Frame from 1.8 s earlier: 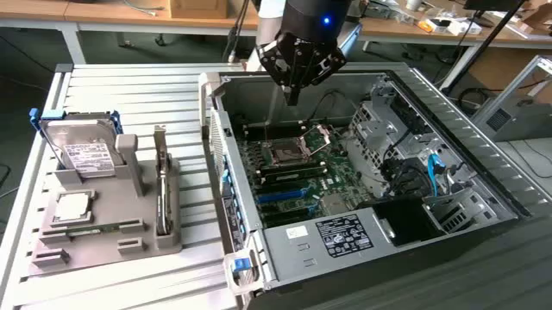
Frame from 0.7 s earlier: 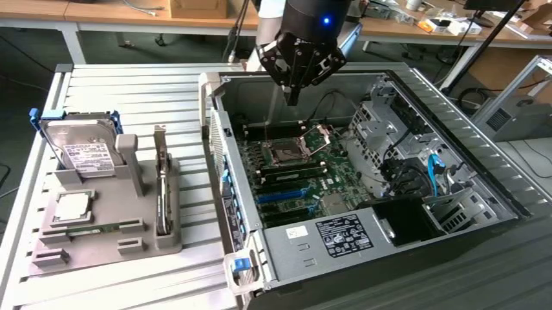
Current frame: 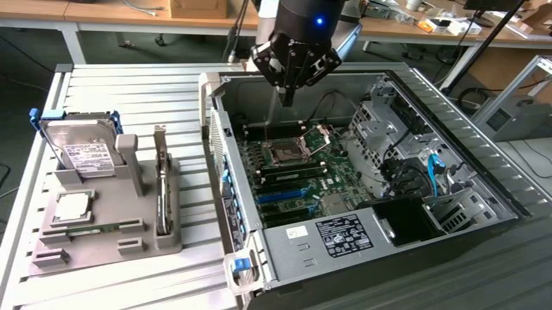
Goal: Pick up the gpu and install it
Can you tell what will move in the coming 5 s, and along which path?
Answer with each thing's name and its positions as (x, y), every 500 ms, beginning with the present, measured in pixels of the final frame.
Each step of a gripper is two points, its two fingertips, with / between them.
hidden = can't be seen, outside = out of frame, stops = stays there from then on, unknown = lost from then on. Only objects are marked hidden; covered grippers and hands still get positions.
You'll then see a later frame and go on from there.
gripper: (284, 103)/(283, 103) (274, 105)/(274, 105) (265, 106)/(265, 106) (250, 108)/(249, 108) (238, 110)/(238, 110) (223, 112)/(223, 112) (209, 114)/(208, 114) (197, 117)/(196, 117) (184, 119)/(183, 119) (172, 121)/(172, 122) (168, 122)/(167, 122)

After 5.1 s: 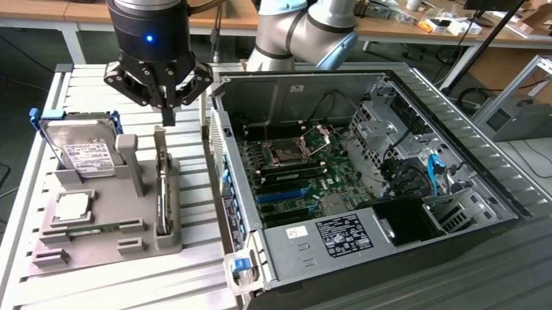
gripper: (168, 122)/(167, 122) (162, 123)/(162, 123) (160, 124)/(160, 124) (158, 129)/(158, 129) (156, 137)/(156, 137) (157, 144)/(156, 144) (157, 149)/(156, 149) (157, 154)/(156, 154) stops

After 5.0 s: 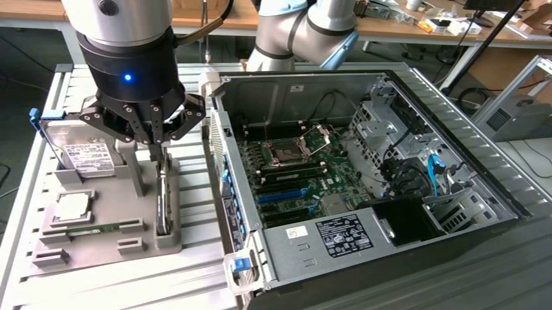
gripper: (157, 156)/(156, 156) (159, 156)/(154, 157) (167, 156)/(146, 157) (174, 155)/(138, 157) (175, 159)/(139, 161) (175, 165)/(141, 167) (176, 169)/(142, 171) (176, 173)/(142, 175) (176, 177)/(143, 179) (176, 181)/(144, 183) (176, 185)/(144, 187)

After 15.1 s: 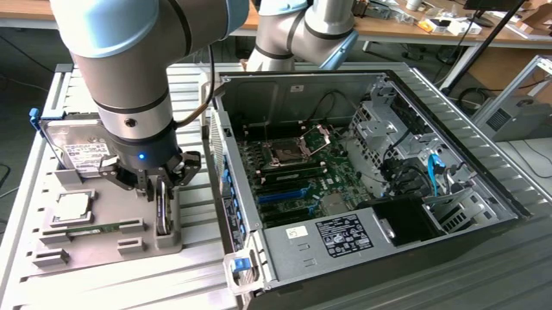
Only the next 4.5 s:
gripper: (168, 195)/(151, 196) (168, 195)/(151, 196) (165, 195)/(154, 196) (165, 195)/(154, 196) (165, 195)/(154, 197) (165, 195)/(154, 197) (165, 193)/(154, 195) (164, 189)/(153, 190) (163, 186)/(152, 187) (162, 180)/(150, 181)

